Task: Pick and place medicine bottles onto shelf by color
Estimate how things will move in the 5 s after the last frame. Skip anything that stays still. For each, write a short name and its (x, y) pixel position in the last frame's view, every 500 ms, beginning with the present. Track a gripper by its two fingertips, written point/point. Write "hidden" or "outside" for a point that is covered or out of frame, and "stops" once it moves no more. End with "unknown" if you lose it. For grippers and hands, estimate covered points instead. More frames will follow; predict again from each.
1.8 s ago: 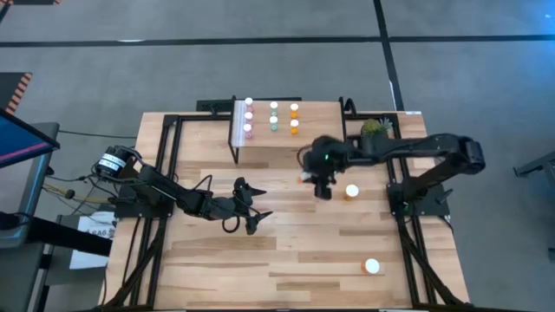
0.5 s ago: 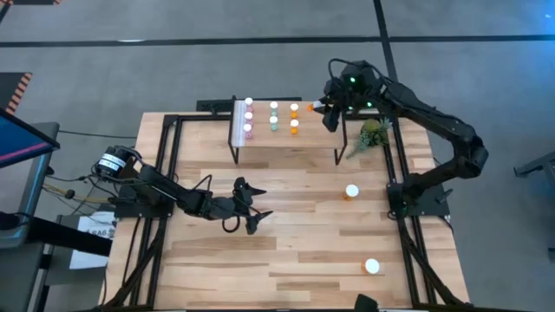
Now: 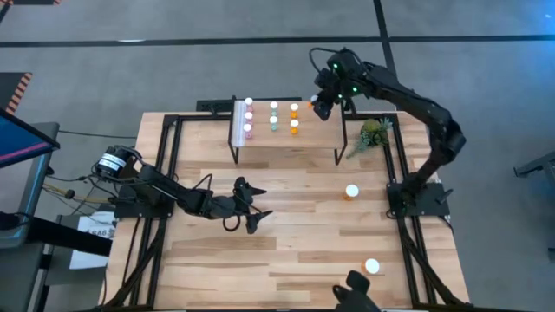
robot's right gripper: (311, 105)/(315, 99) (309, 111)/(313, 105) (309, 113)/(313, 107) (308, 112)/(313, 105) (309, 114)/(314, 106) (316, 105)/(322, 96) (341, 155)/(345, 143) (352, 192)/(355, 181) (353, 195)/(359, 183) (348, 192)/(356, 177) (348, 197)/(355, 182)

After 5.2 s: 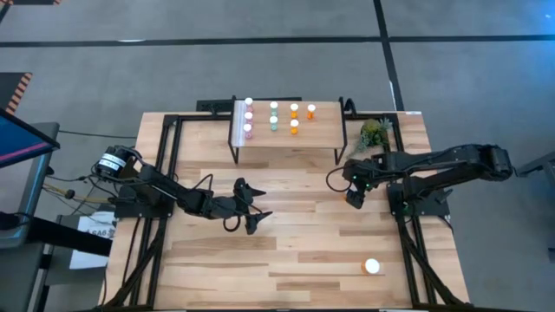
large orange medicine bottle: (350, 192) (350, 192) (348, 188) (334, 168) (324, 142) (324, 122) (327, 115) stops
robot's right gripper: (347, 196)/(355, 182) (349, 194)/(353, 184) (345, 191)/(349, 181) (333, 176)/(336, 165) (323, 146)/(328, 135) (322, 124)/(329, 115) (325, 116)/(331, 108) (326, 110)/(333, 102) stops

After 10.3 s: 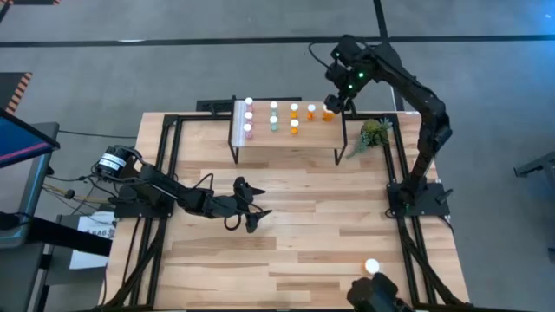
robot's right gripper: (327, 110)/(338, 97) (333, 131)/(342, 113) (349, 185)/(352, 162) (338, 225)/(339, 202) (344, 238)/(347, 214) (360, 216)/(370, 195) (362, 225)/(372, 205) (369, 248)/(376, 227) (369, 268)/(377, 249) (367, 275)/(377, 256) (367, 273)/(377, 254)

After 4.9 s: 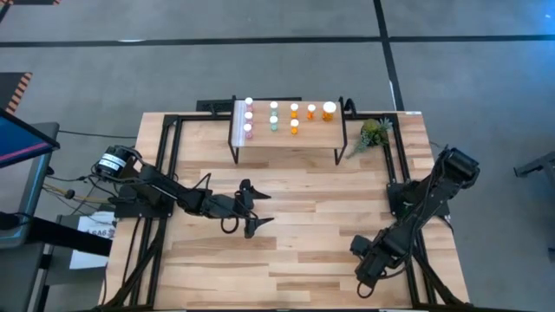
large orange medicine bottle: hidden hidden hidden hidden (327, 192) (323, 159) (326, 137) (328, 130) stops
robot's right gripper: (367, 274)/(377, 254) (368, 271)/(375, 257) (367, 268)/(372, 257) (350, 258)/(353, 246) (330, 221)/(332, 209) (324, 169)/(328, 159) (328, 137)/(335, 129) stops

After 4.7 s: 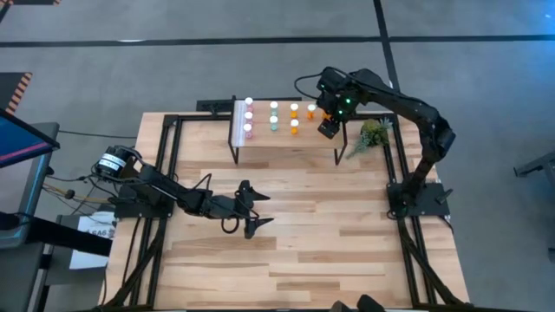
robot's left gripper: (270, 199)/(273, 218) (270, 199)/(273, 218) (270, 199)/(273, 218) (269, 199)/(273, 218) (269, 197)/(273, 217) (250, 184)/(253, 206) (241, 187)/(242, 206) (237, 181)/(238, 199) (236, 179)/(238, 197) (229, 171)/(231, 185) (227, 181)/(227, 181)
robot's right gripper: (327, 133)/(334, 125) (326, 134)/(334, 125) (332, 135)/(339, 124) (339, 124)/(347, 113) (336, 162)/(337, 146) (333, 213)/(325, 194) (329, 213)/(323, 193) (327, 214)/(320, 196) (307, 214)/(303, 197) (326, 195)/(326, 194) (342, 194)/(342, 193)

